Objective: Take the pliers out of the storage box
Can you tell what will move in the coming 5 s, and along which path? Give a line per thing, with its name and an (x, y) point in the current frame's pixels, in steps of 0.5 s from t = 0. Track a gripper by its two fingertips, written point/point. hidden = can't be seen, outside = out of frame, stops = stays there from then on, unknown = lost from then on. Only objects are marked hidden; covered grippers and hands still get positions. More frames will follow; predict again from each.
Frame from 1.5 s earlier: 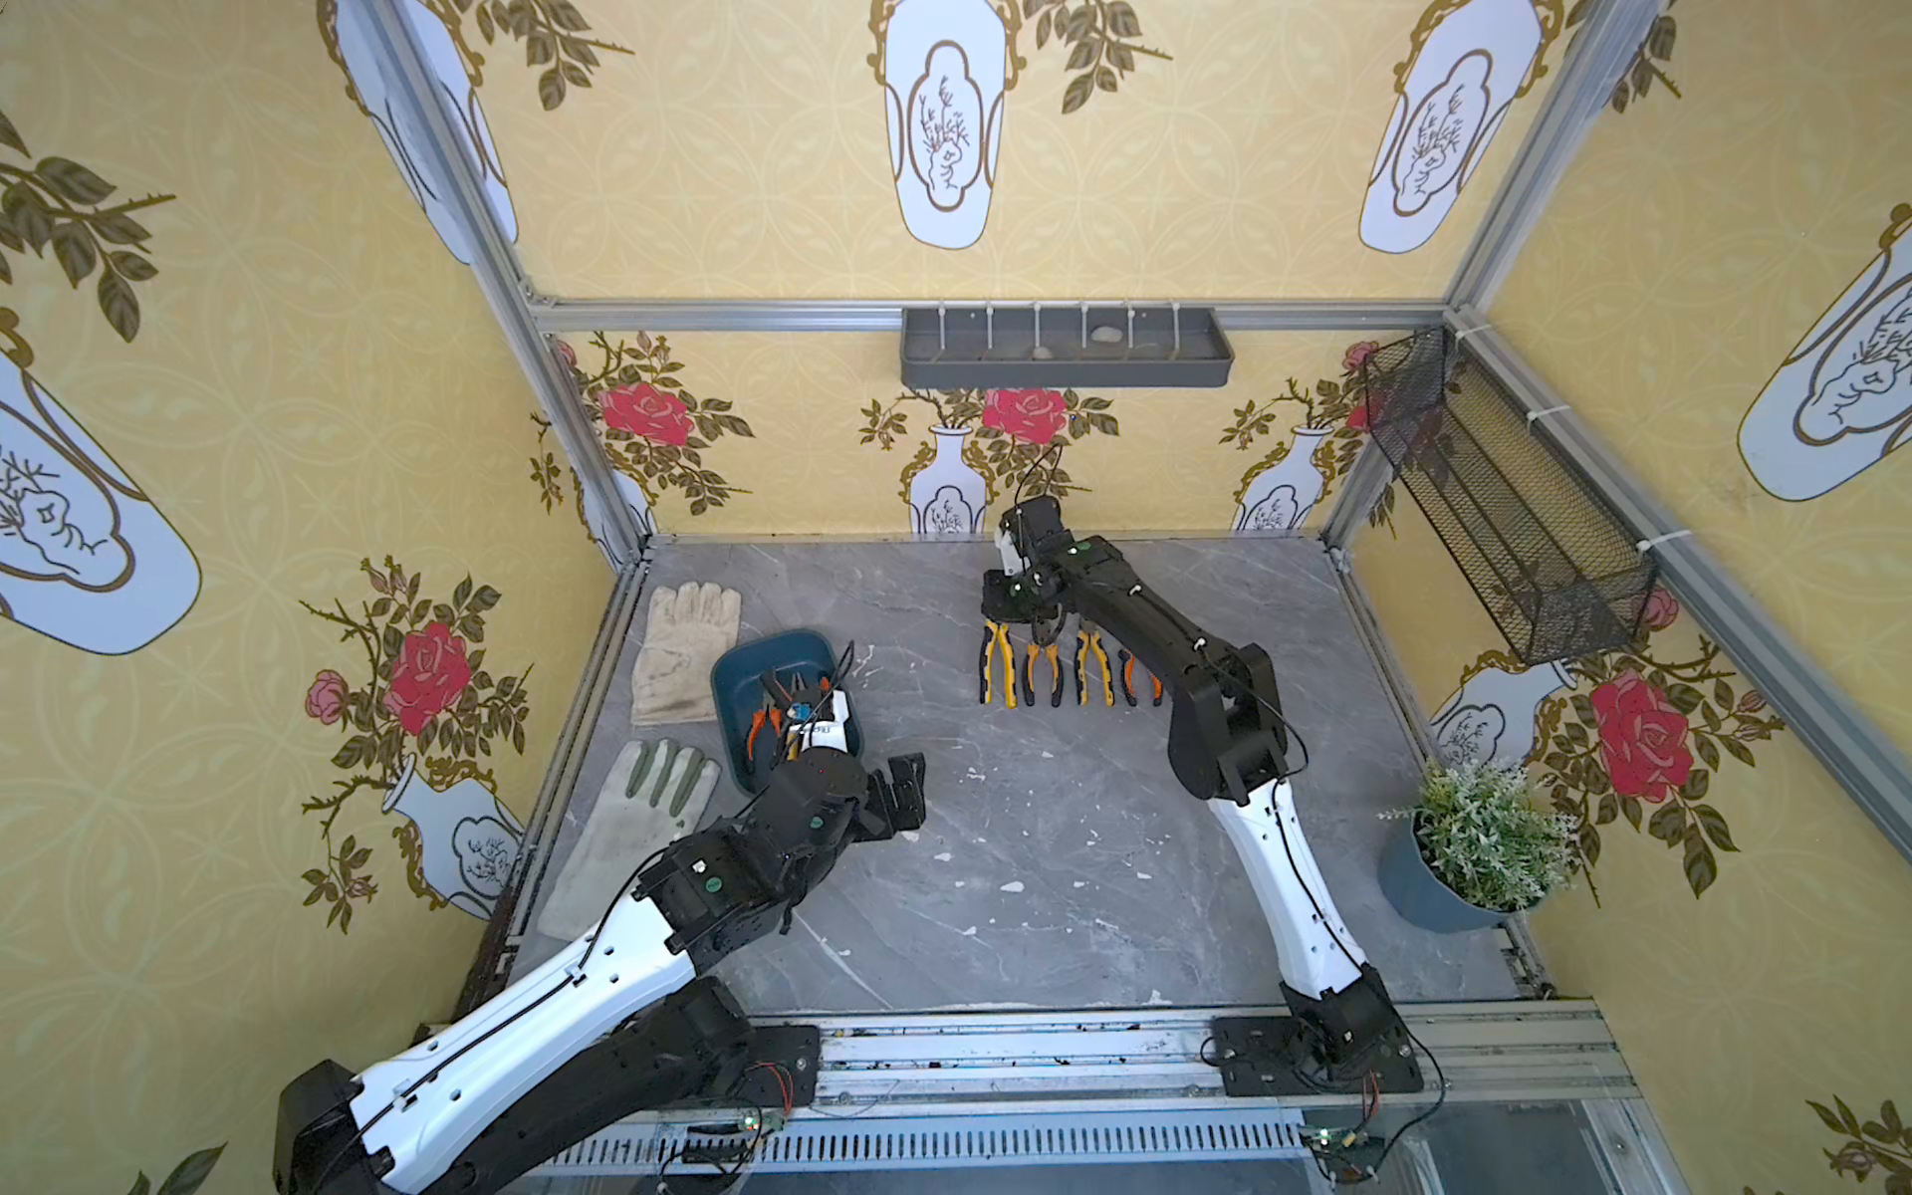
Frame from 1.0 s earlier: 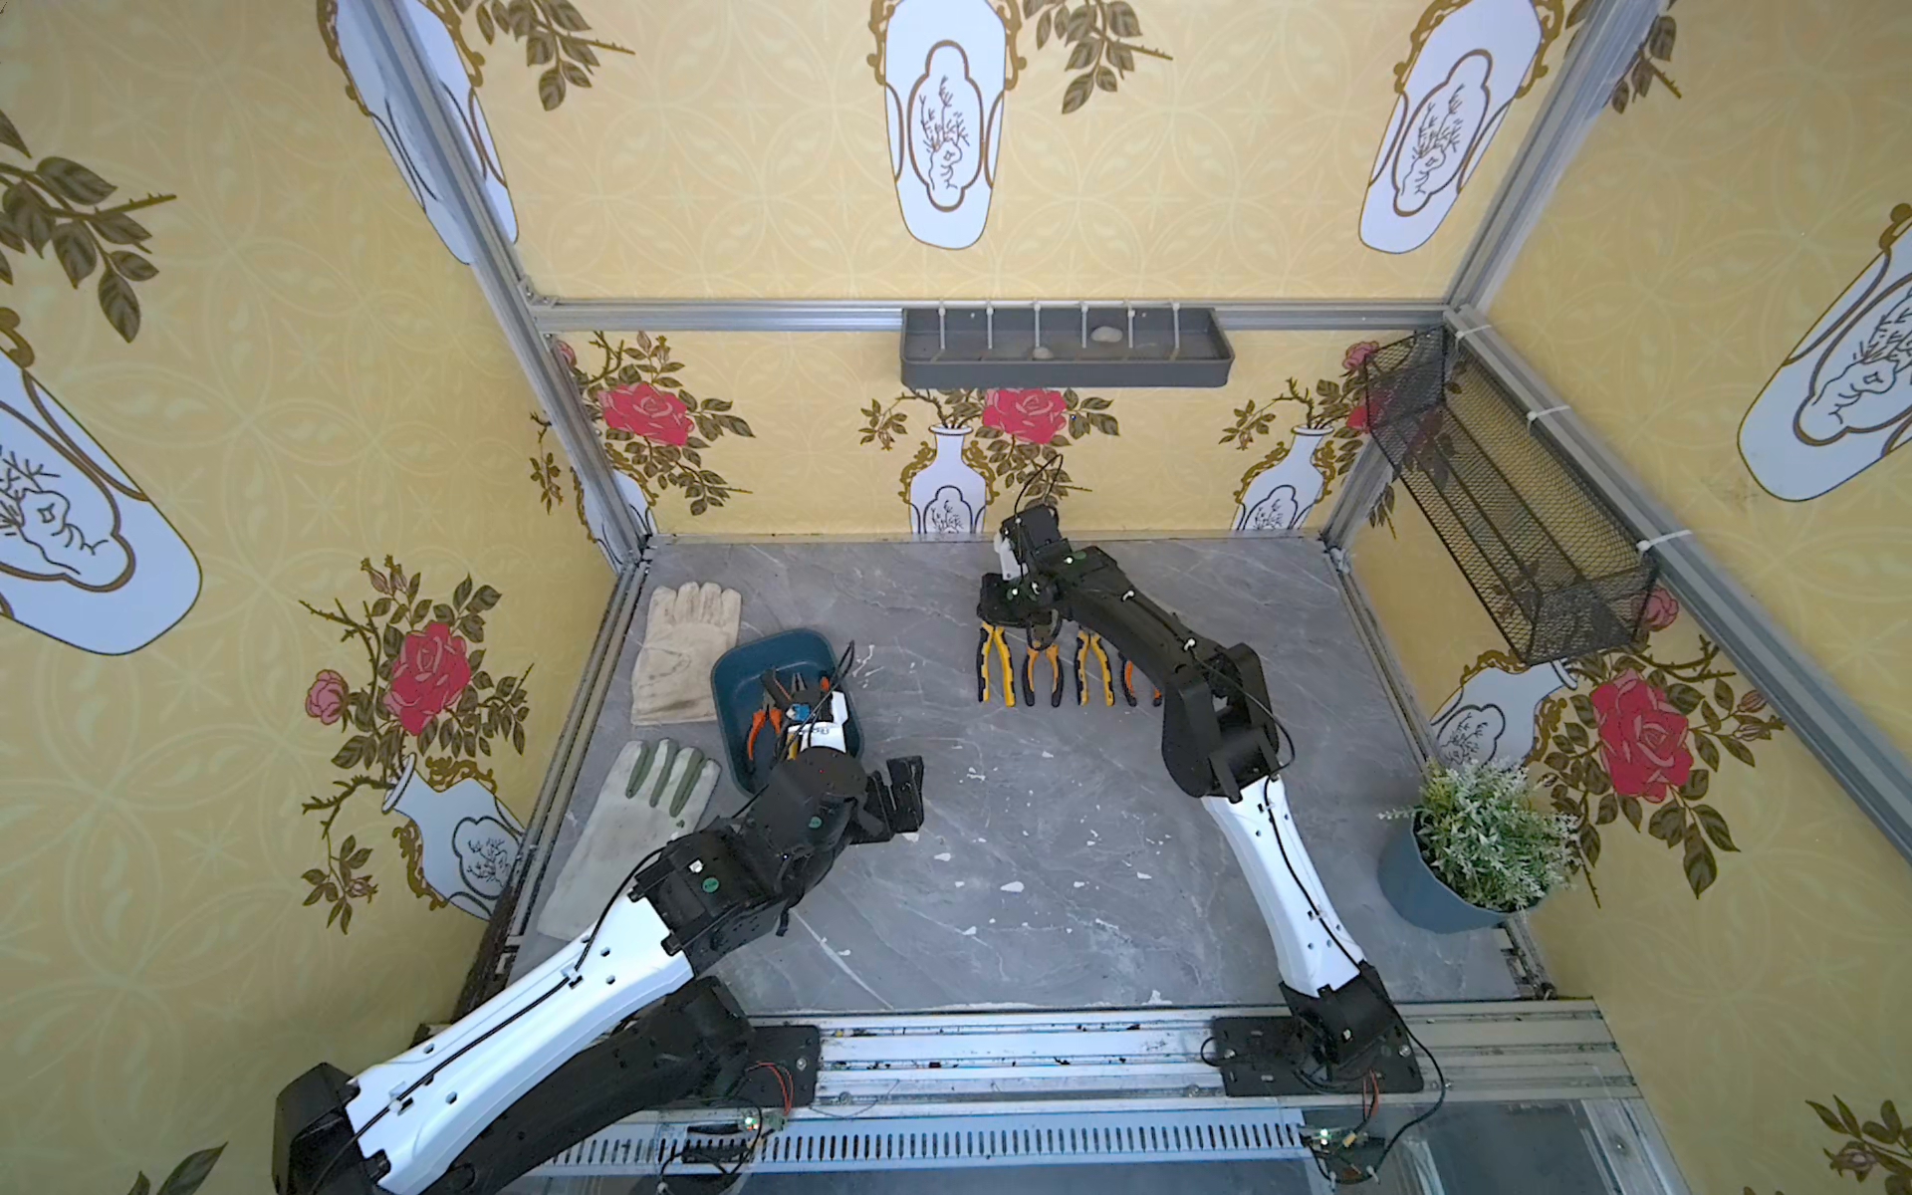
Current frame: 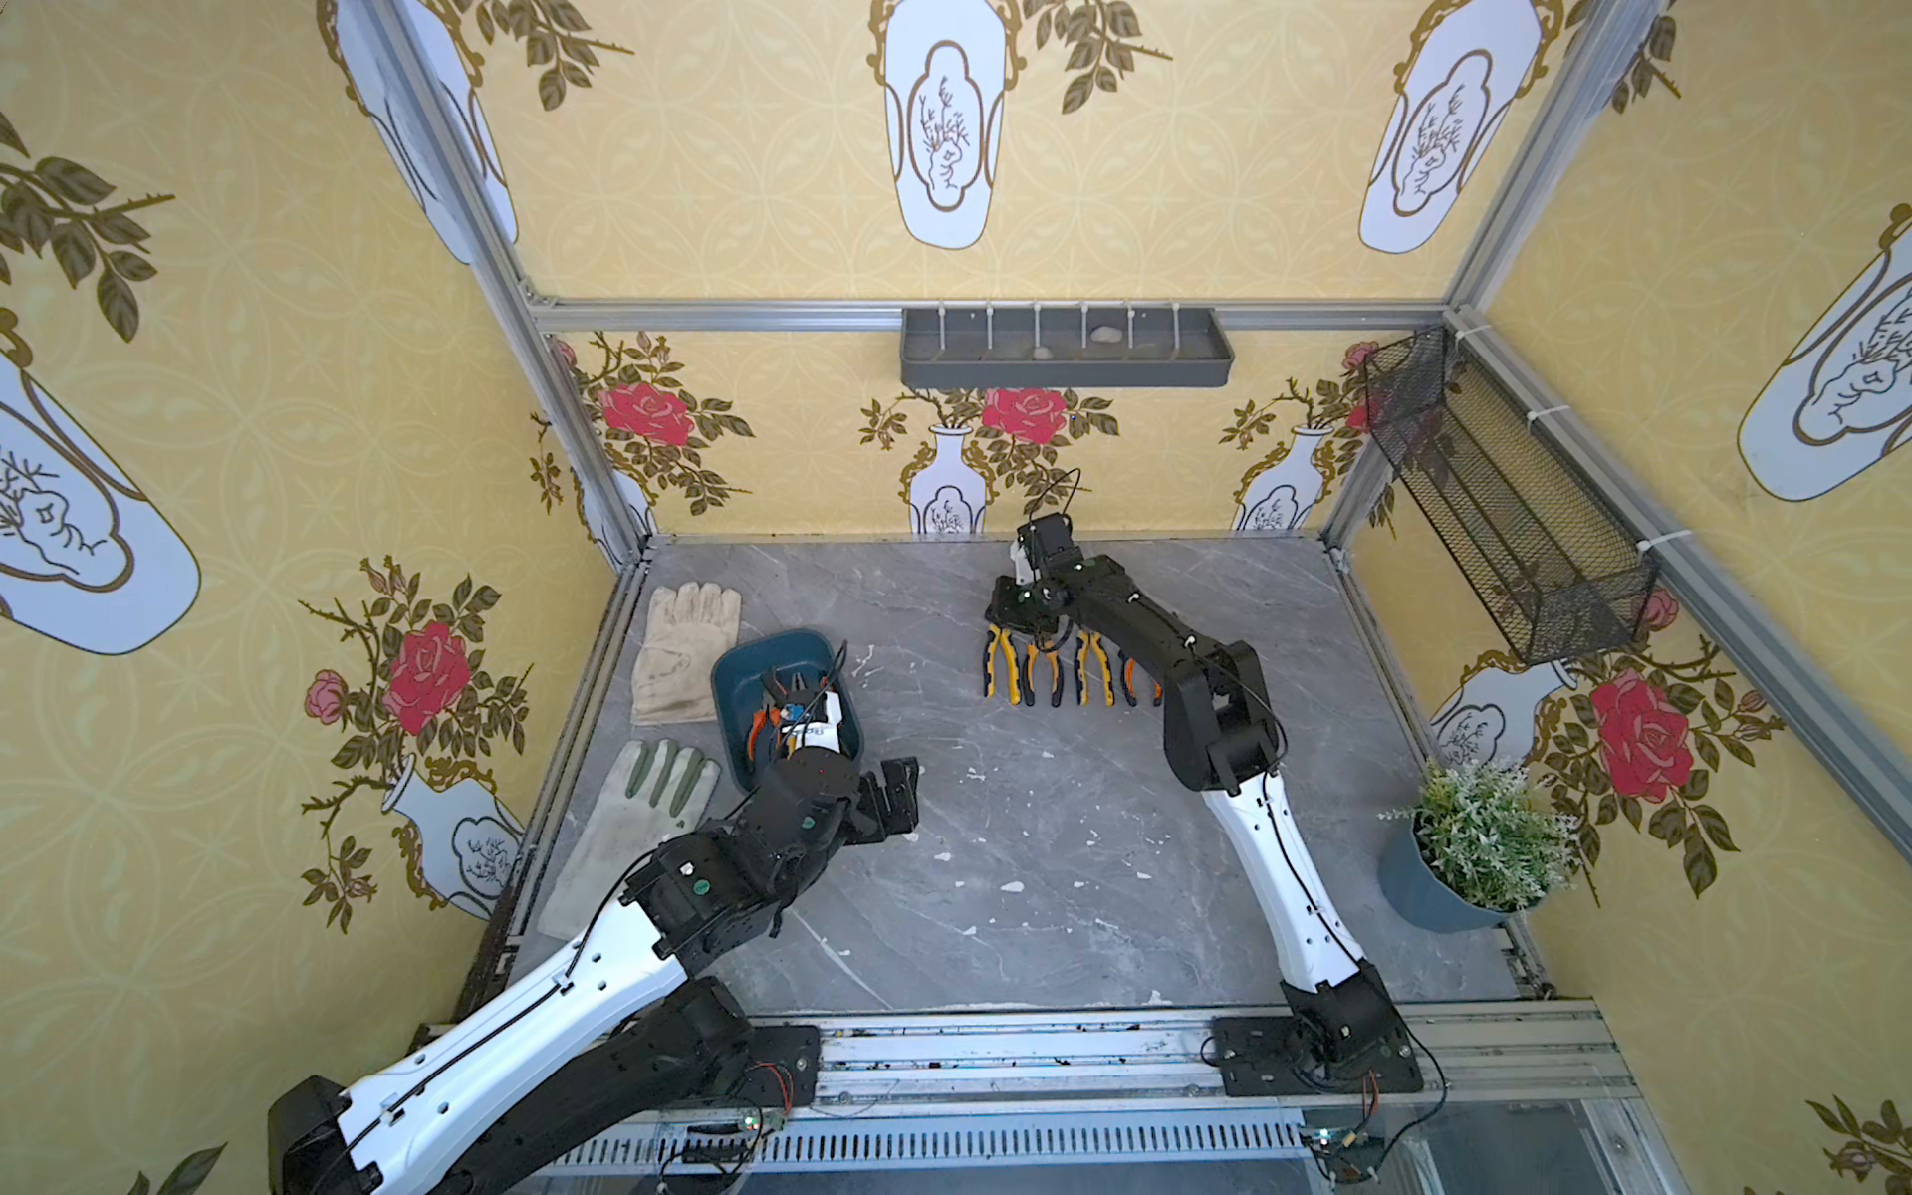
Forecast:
robot's right gripper: (988, 613)/(1001, 617) (983, 615)/(996, 620) (976, 613)/(994, 620) (966, 615)/(990, 621) (939, 602)/(992, 596) (953, 649)/(1010, 645) (958, 663)/(1006, 663) (962, 667)/(1004, 667) stops

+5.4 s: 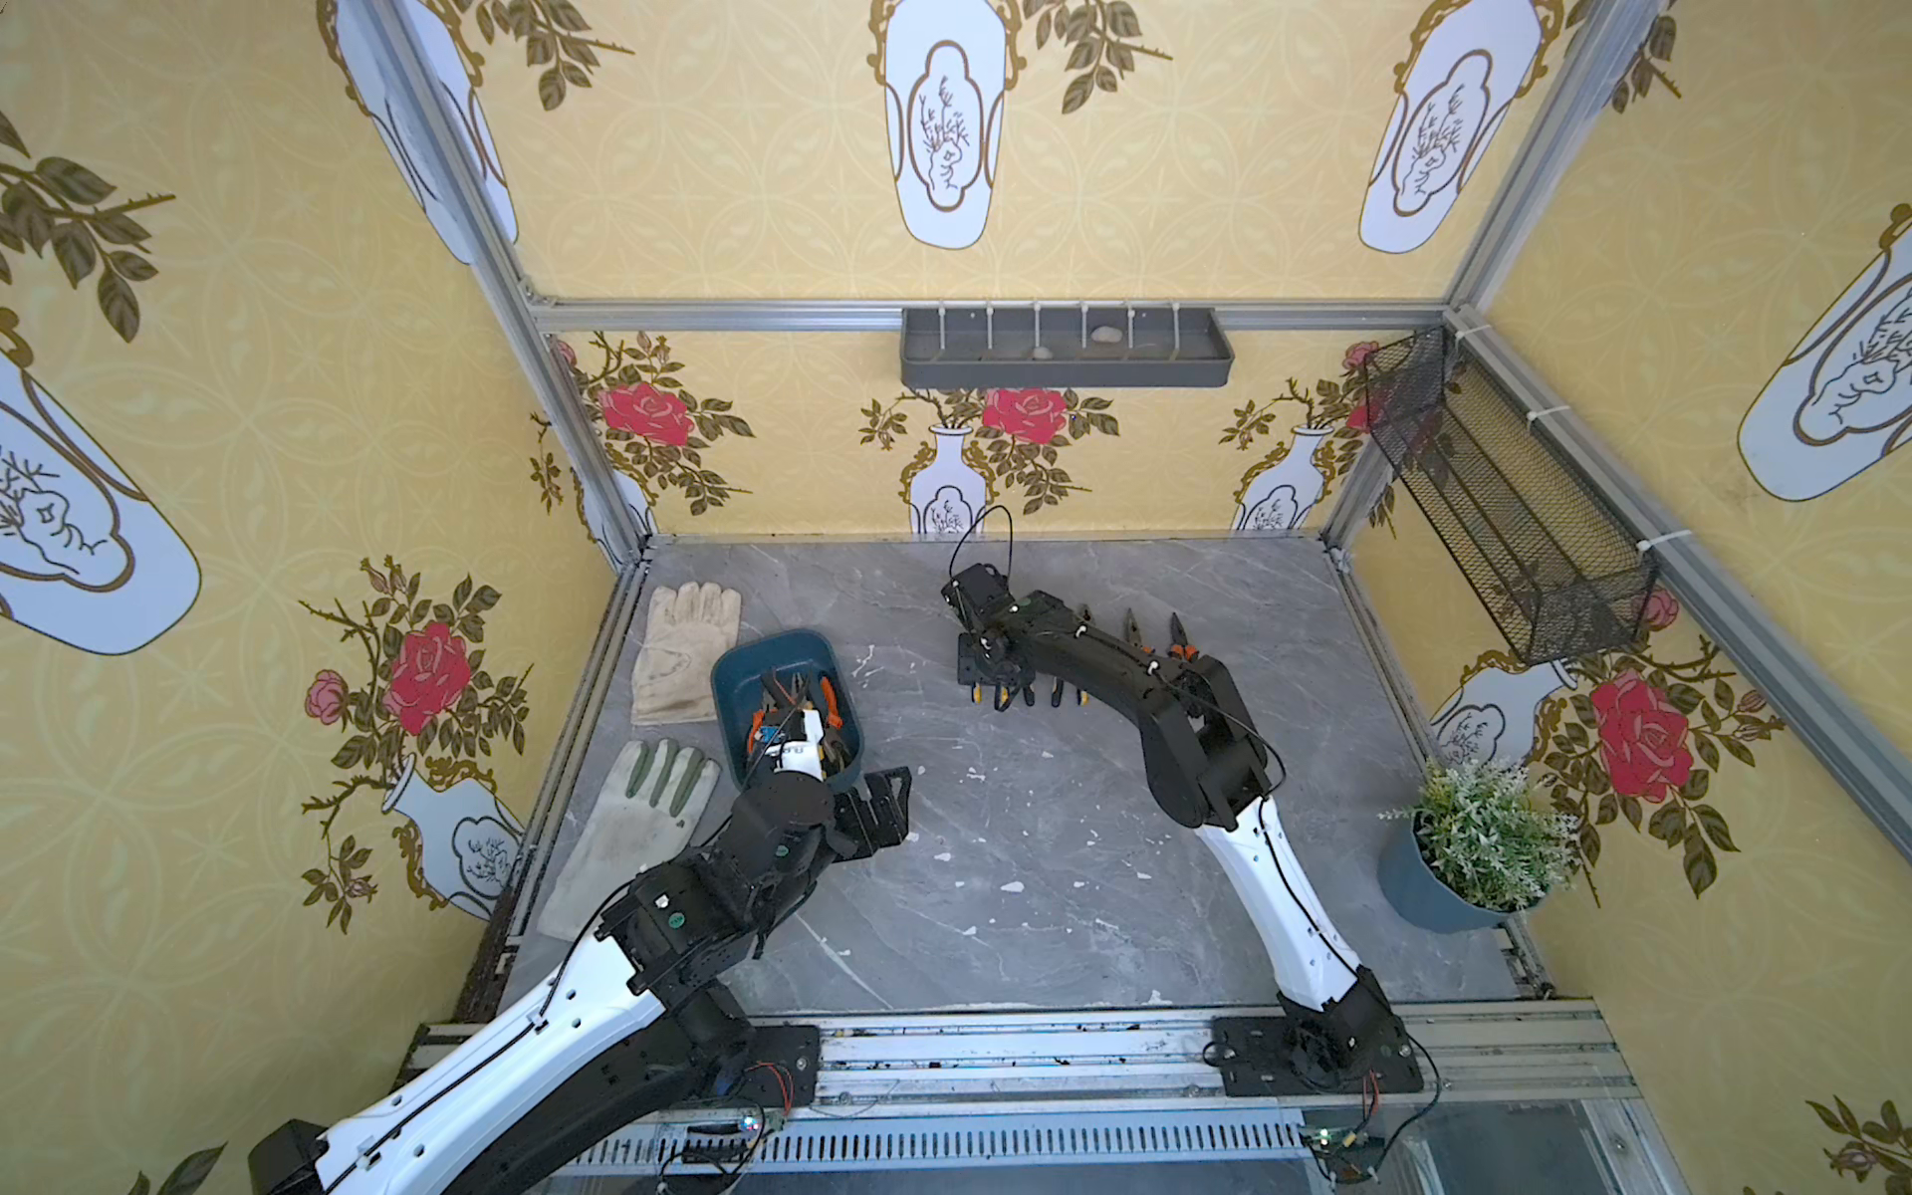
robot's left gripper: (835, 788)/(907, 773) (836, 788)/(908, 773) (836, 785)/(909, 770) (815, 780)/(888, 756) (769, 743)/(822, 705) (788, 730)/(830, 702) (795, 723)/(812, 712) (793, 719)/(803, 712) (781, 712)/(792, 705) (807, 707)/(814, 699) (804, 703)/(807, 693)
robot's right gripper: (972, 668)/(1008, 669) (972, 669)/(1015, 670) (968, 653)/(1012, 655) (973, 650)/(1019, 650) (996, 688)/(1045, 685) (1046, 716)/(1093, 716) (1041, 721)/(1086, 723) (1027, 717)/(1073, 718) (998, 727)/(1042, 726) (910, 746)/(932, 754) (865, 745)/(878, 753)

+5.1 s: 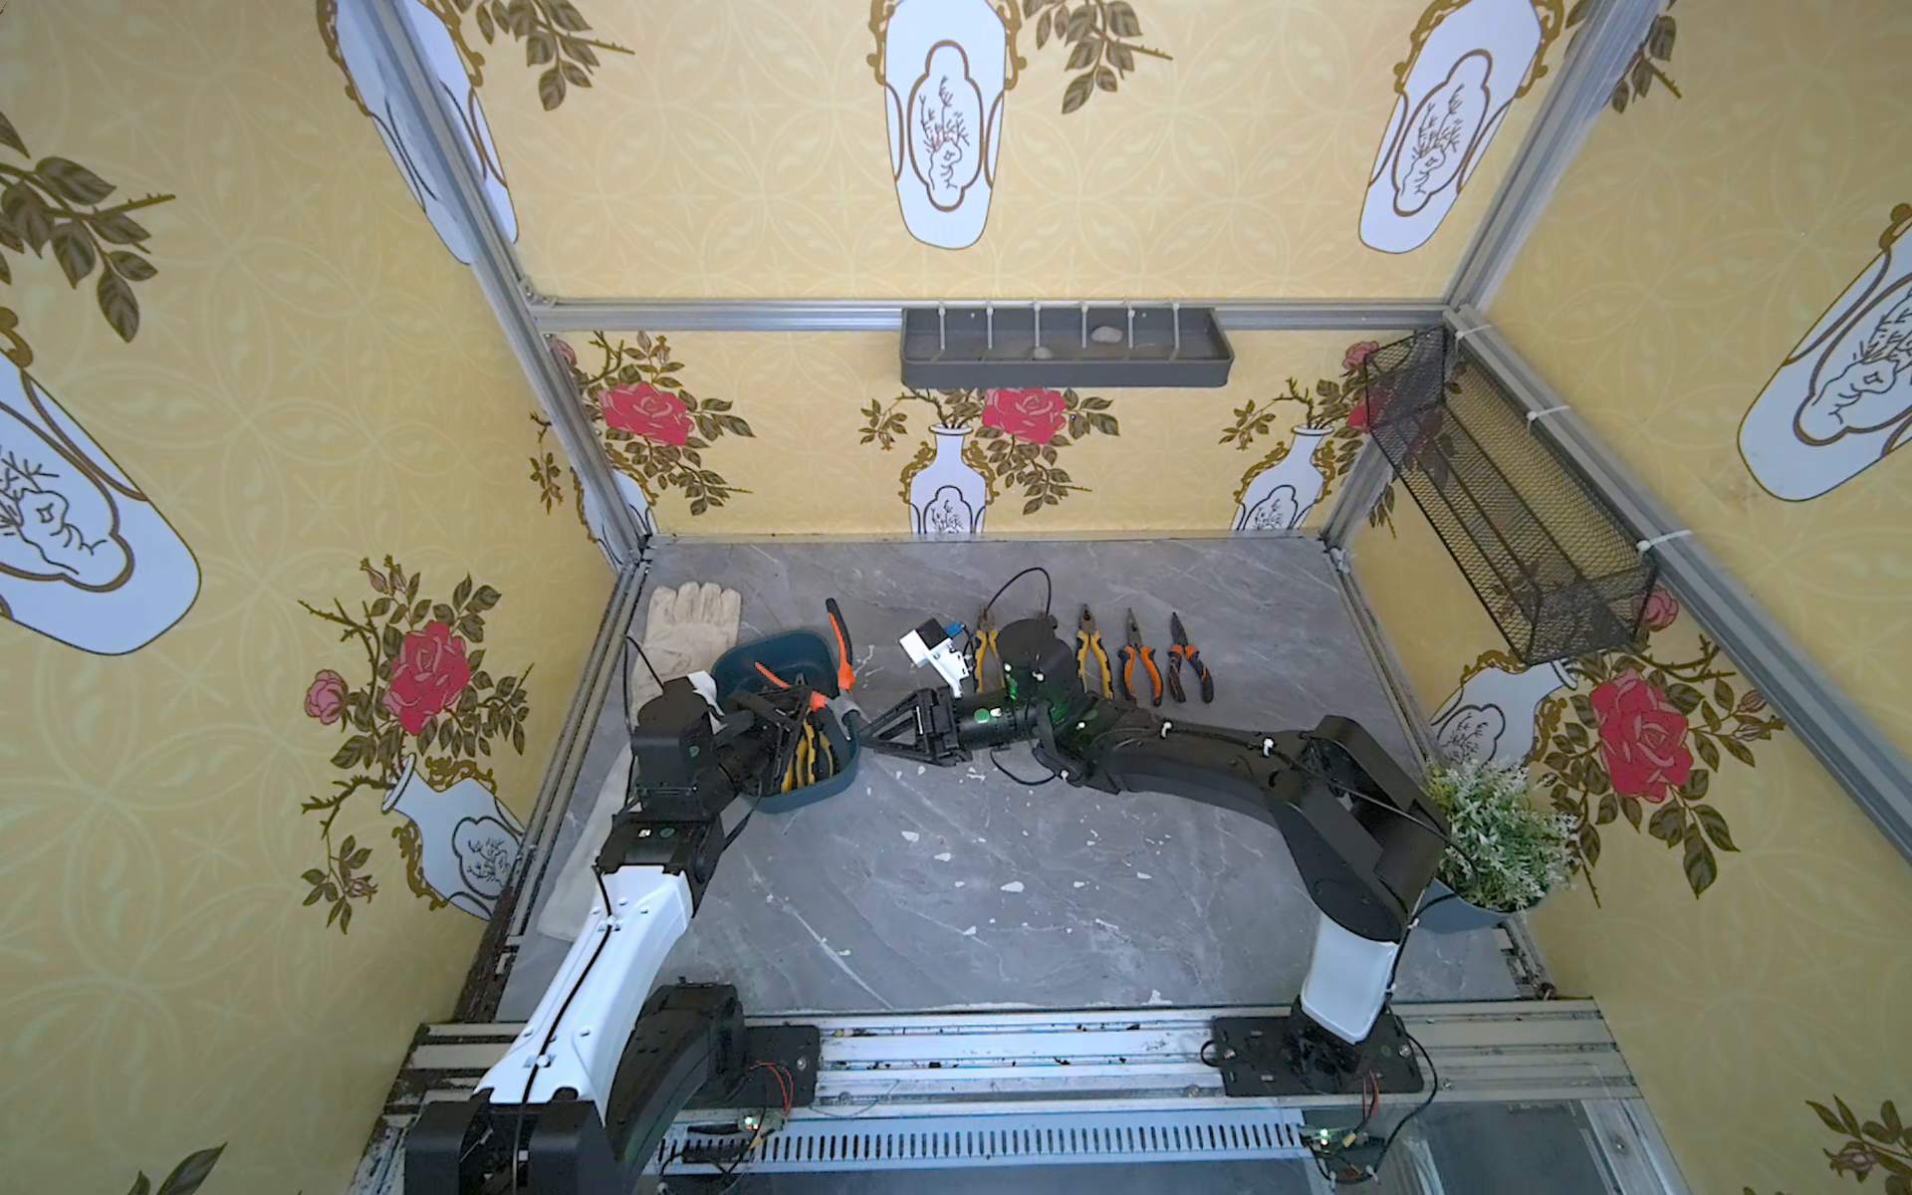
large orange and black pliers: (819, 675) (816, 670) (823, 676) (827, 682) (828, 683) (828, 679) (837, 683) (863, 646) (881, 671) (901, 710) (939, 736)
robot's right gripper: (860, 739)/(873, 746) (852, 718)/(869, 723) (865, 721)/(886, 726) (861, 705)/(874, 712) (854, 711)/(864, 718) (854, 714)/(859, 716) (854, 713)/(856, 713) (882, 672)/(886, 672) (936, 708)/(940, 705) (910, 722)/(921, 715) (920, 729)/(942, 718)

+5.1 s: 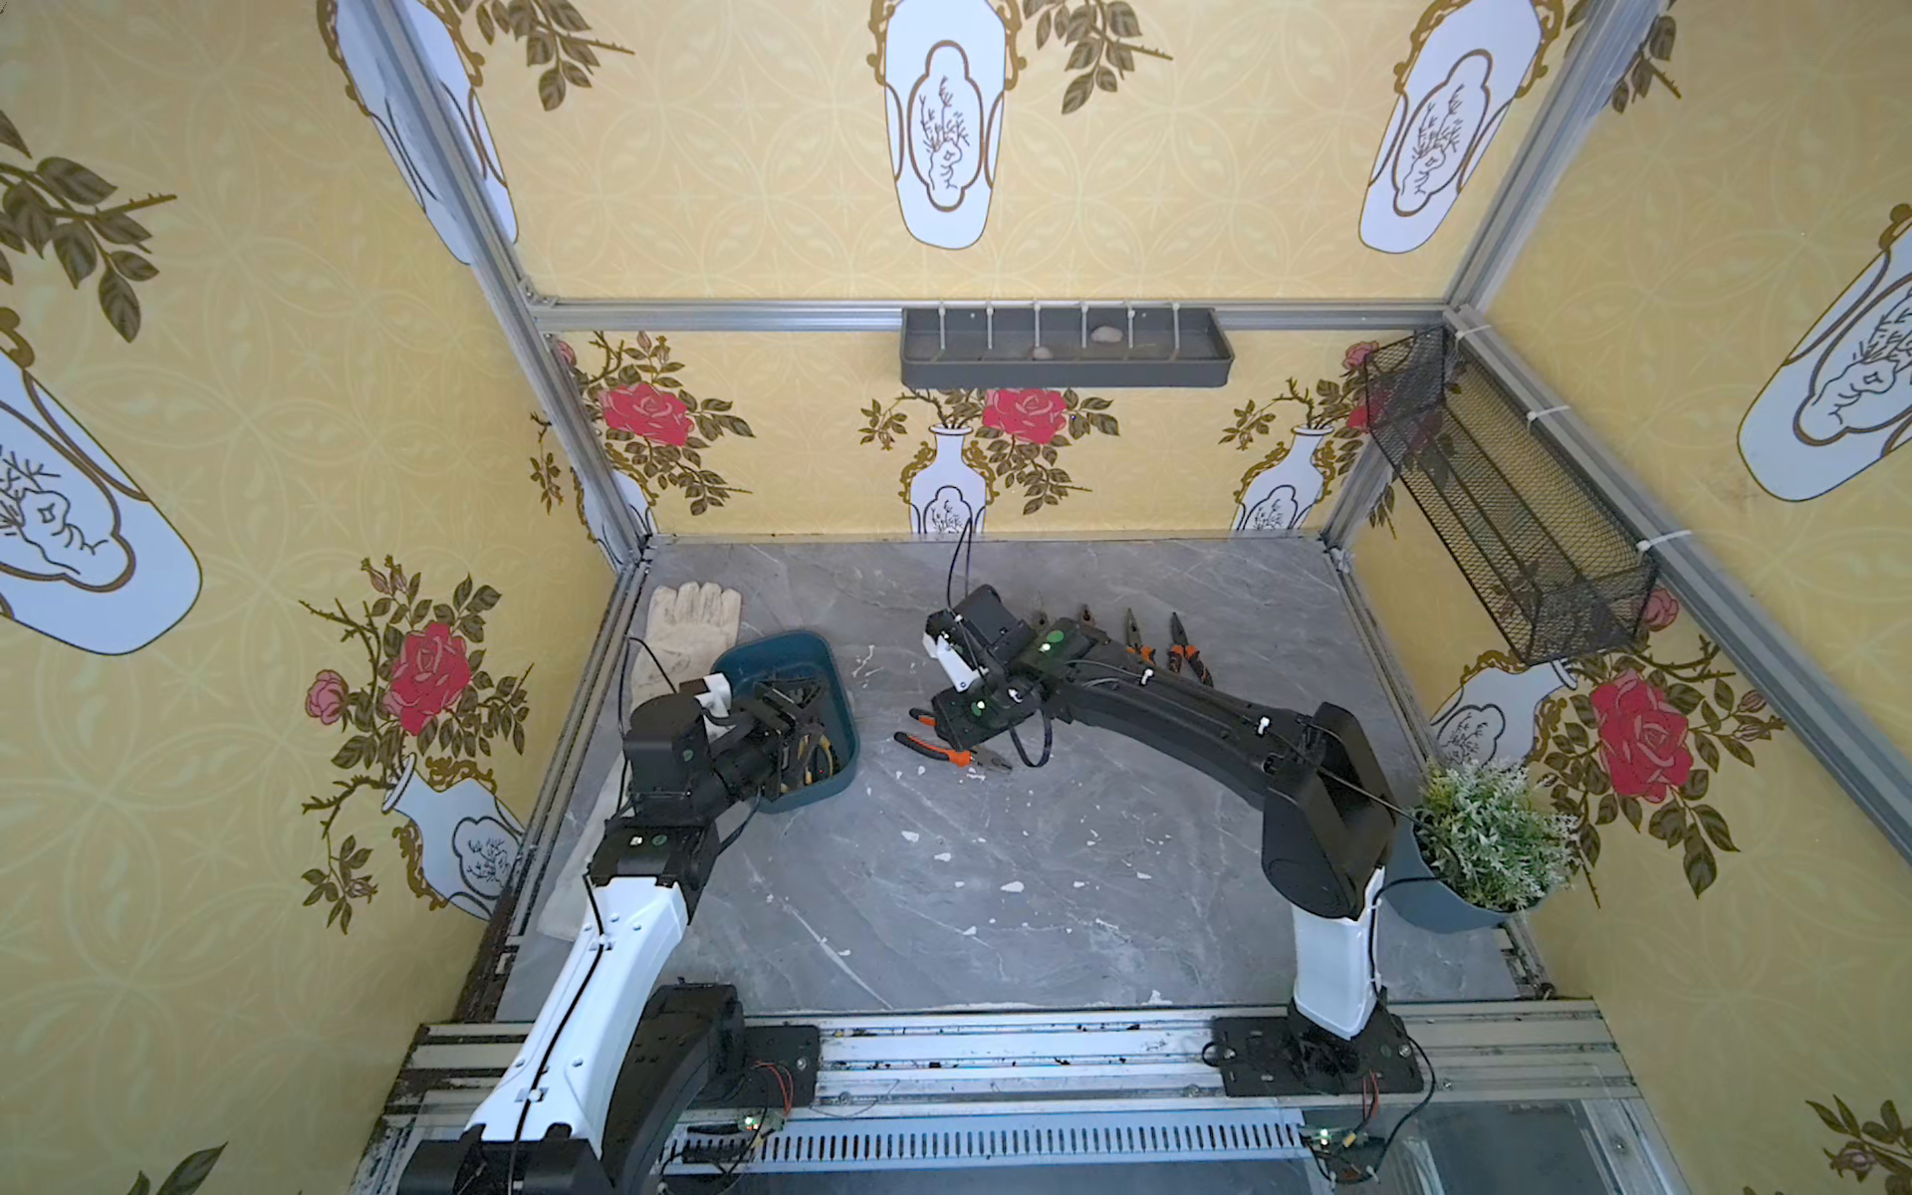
large orange and black pliers: (947, 741) (947, 741) (947, 741) (947, 741) (947, 741) (947, 741) (960, 735) (967, 764) (976, 792) (972, 778) (952, 741)
robot's left gripper: (821, 725)/(826, 681) (907, 669)/(943, 660) (932, 672)/(955, 699) (934, 690)/(943, 714) (919, 707)/(925, 732) (927, 702)/(933, 725) (930, 714)/(933, 729) (936, 762)/(938, 771) (949, 794)/(951, 803) (935, 759)/(942, 765) (908, 758)/(916, 763)
robot's right gripper: (939, 732)/(967, 718) (1030, 710)/(1061, 705) (1081, 721)/(1111, 720) (1084, 731)/(1114, 731) (1079, 733)/(1108, 734) (1078, 740)/(1106, 741) (1079, 740)/(1107, 741) (1078, 736)/(1106, 737) (1079, 715)/(1108, 717) (1062, 693)/(1093, 694) (980, 667)/(1020, 670)

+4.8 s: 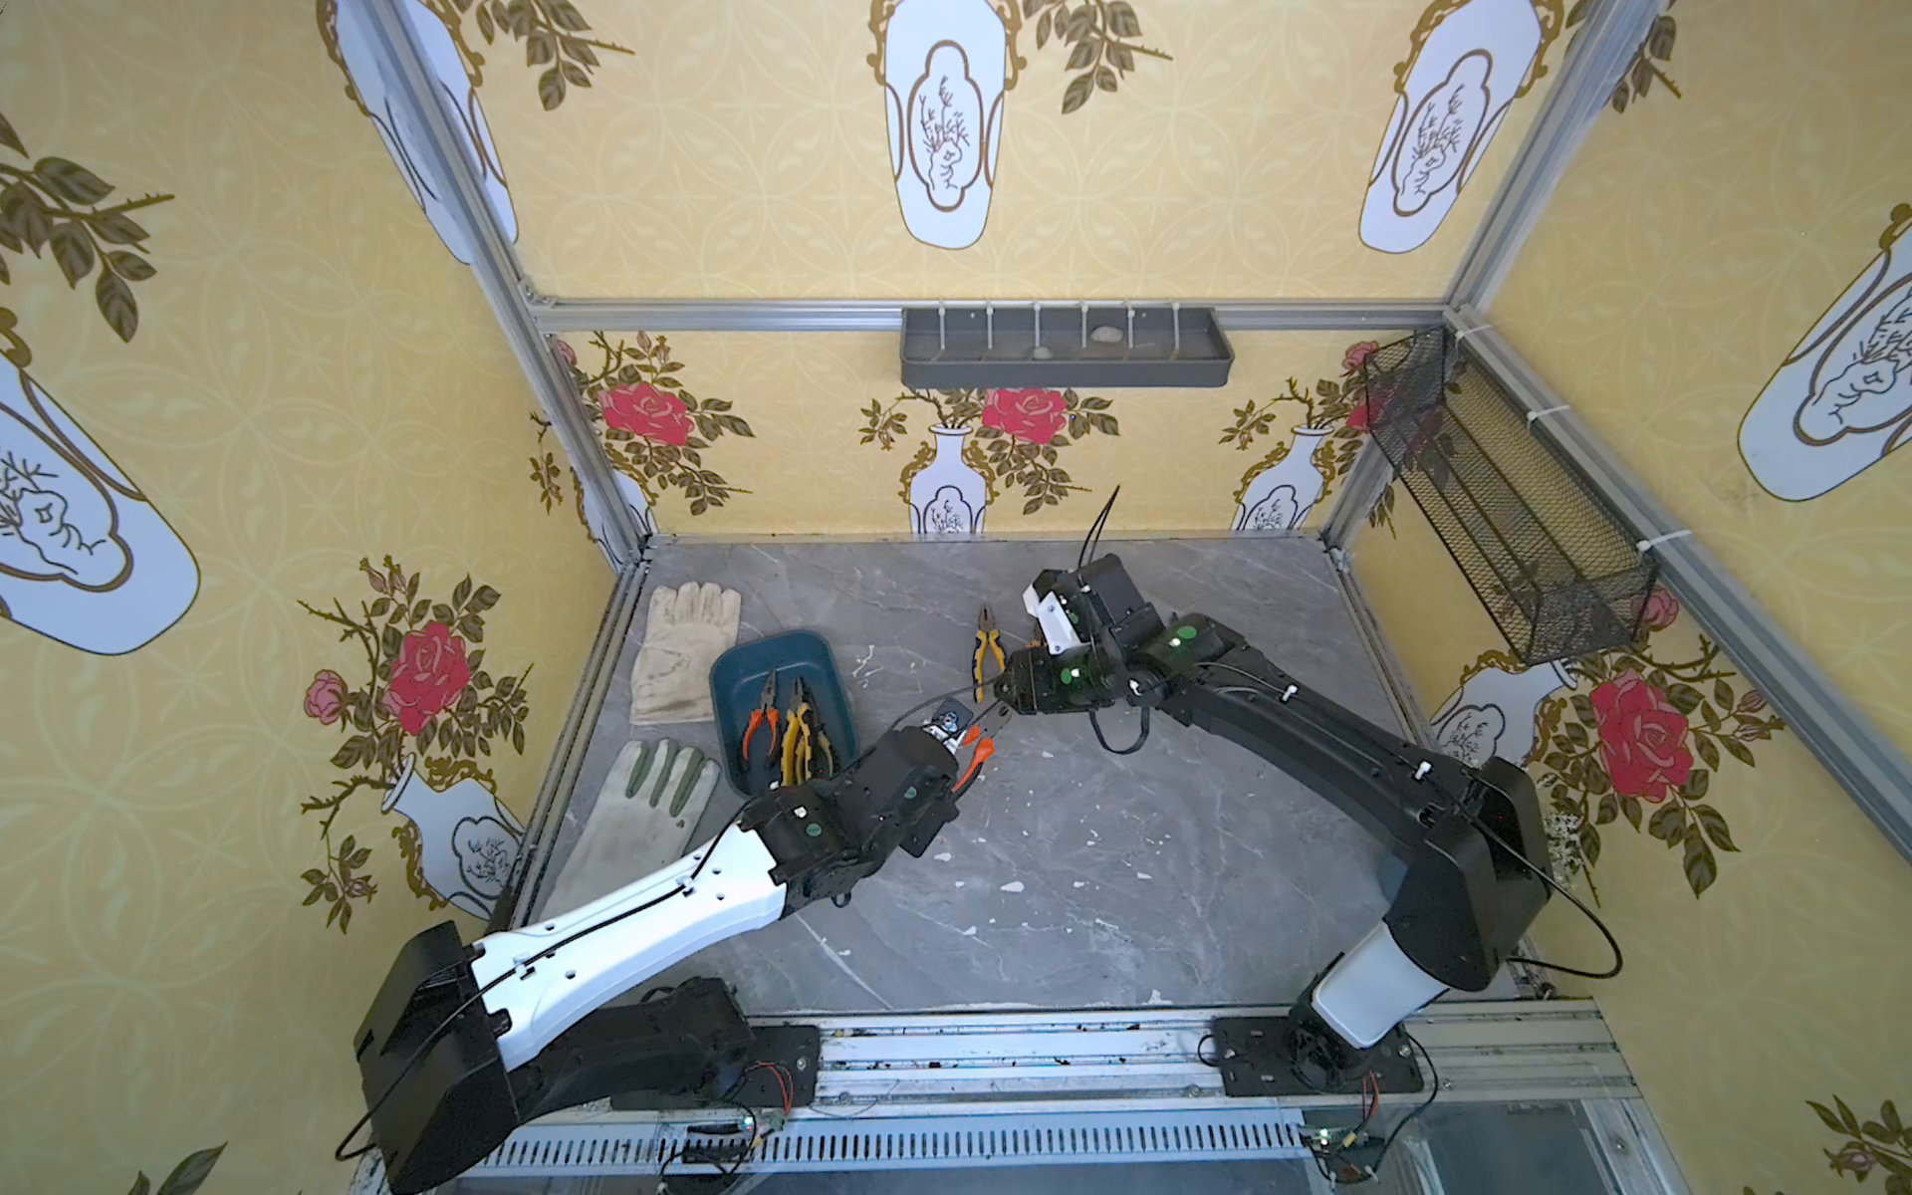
large orange and black pliers: (959, 762) (944, 718) (944, 711) (939, 711) (927, 711) (932, 708) (915, 689) (924, 671) (935, 654) (958, 639) (1049, 688)
robot's left gripper: (919, 768)/(928, 774) (893, 737)/(902, 741) (890, 743)/(899, 747) (887, 739)/(896, 743) (888, 737)/(898, 741) (870, 727)/(924, 749) (866, 752)/(927, 769) (837, 777)/(901, 791) (855, 774)/(918, 792) stops
robot's right gripper: (997, 690)/(1033, 689) (976, 663)/(1015, 673) (925, 649)/(970, 659) (918, 660)/(954, 669) (938, 657)/(953, 663) (946, 655)/(962, 660) (921, 639)/(936, 640) (933, 590)/(947, 590) (933, 613)/(946, 614) (935, 614)/(948, 614) (1039, 606)/(1055, 605)

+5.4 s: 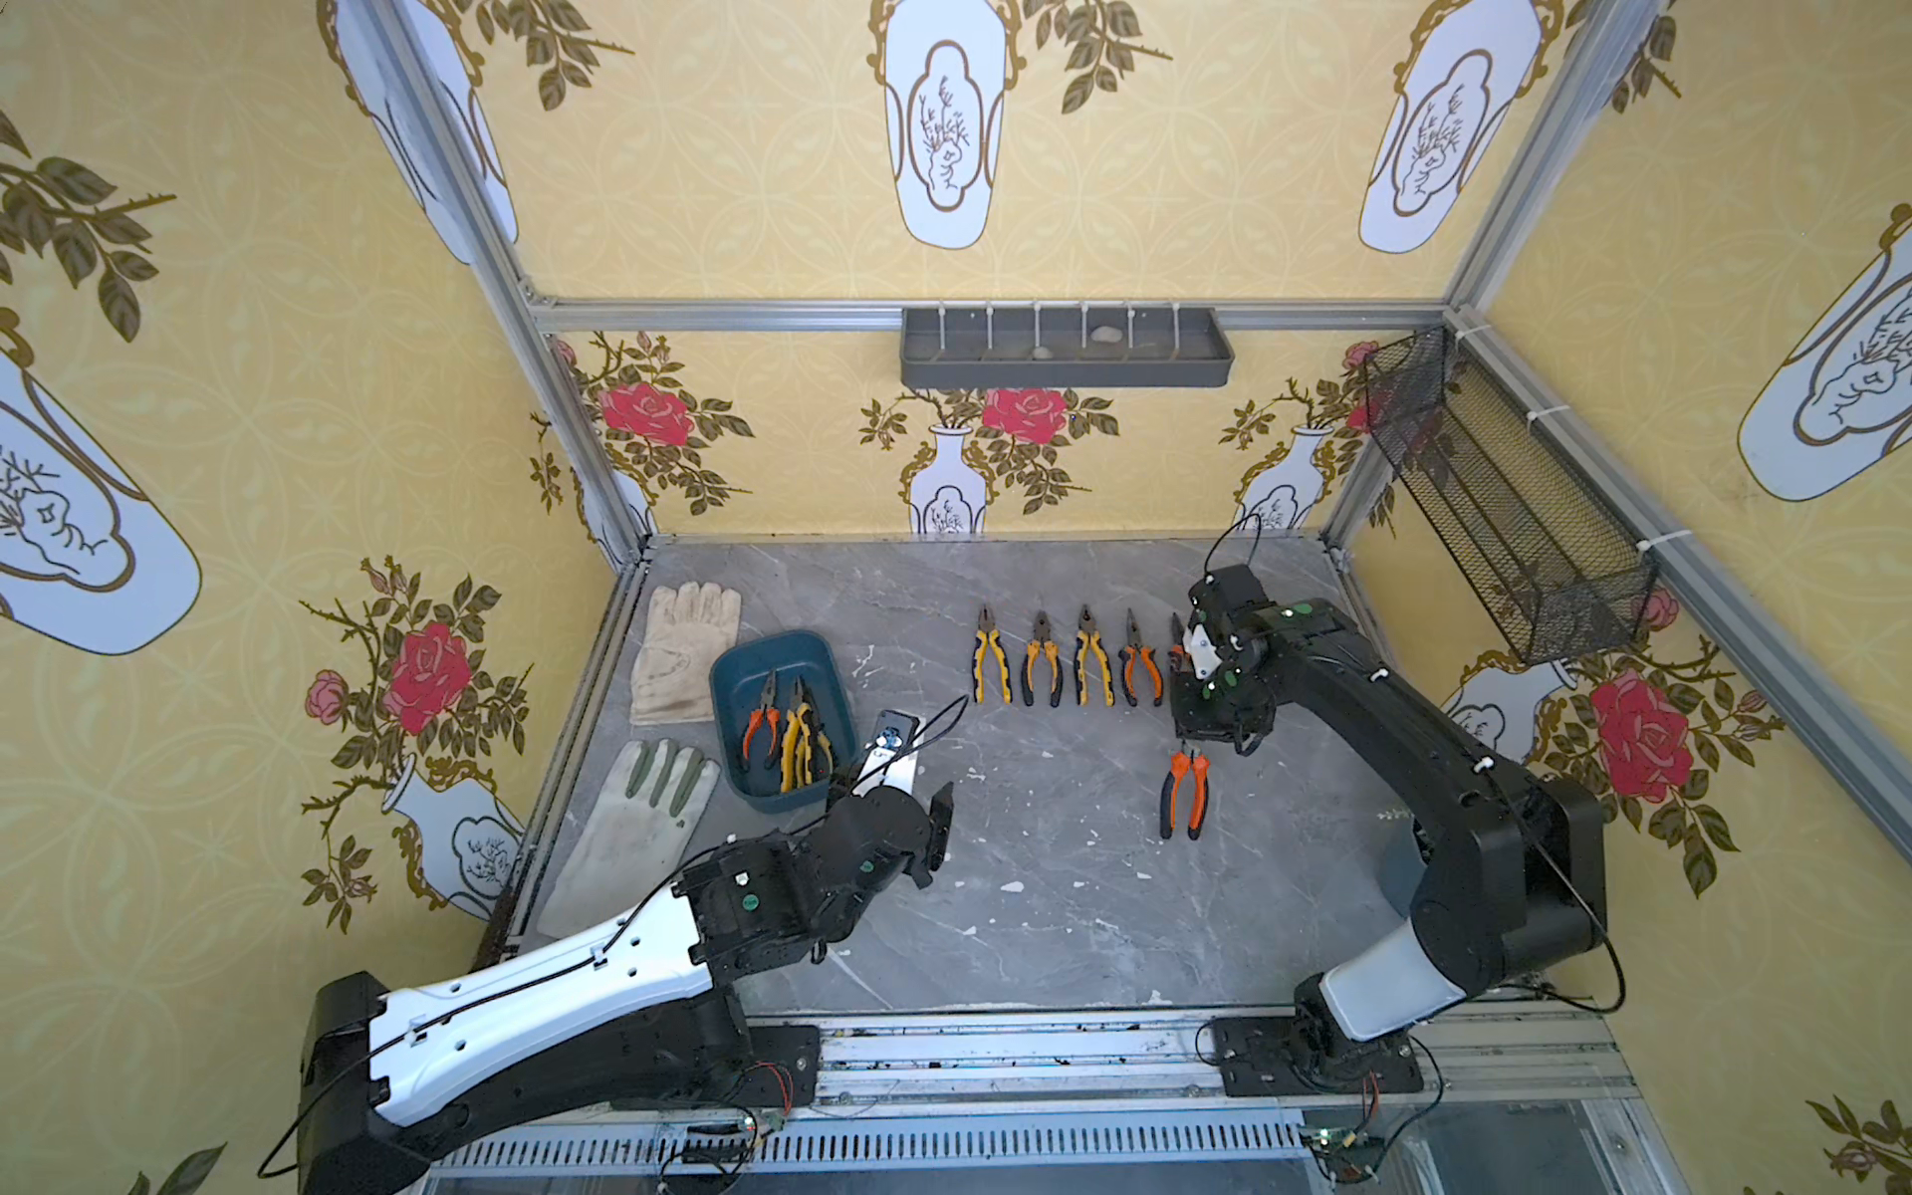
robot's left gripper: (888, 767)/(950, 787) (900, 766)/(961, 787) (897, 766)/(957, 787) (890, 767)/(950, 789) (888, 769)/(948, 790) (889, 771)/(949, 792) (890, 772)/(950, 793) (890, 771)/(950, 792) (845, 763)/(900, 767) (782, 768)/(831, 749) (801, 745)/(830, 731)
robot's right gripper: (1181, 733)/(1198, 734) (1161, 762)/(1177, 764) (1157, 761)/(1172, 763) (1153, 762)/(1171, 765) (1146, 760)/(1163, 761) (1139, 745)/(1155, 746) (1144, 739)/(1160, 739) (1139, 738)/(1165, 739) (1116, 673)/(1156, 672) (1088, 705)/(1128, 701) (1106, 715)/(1146, 713)

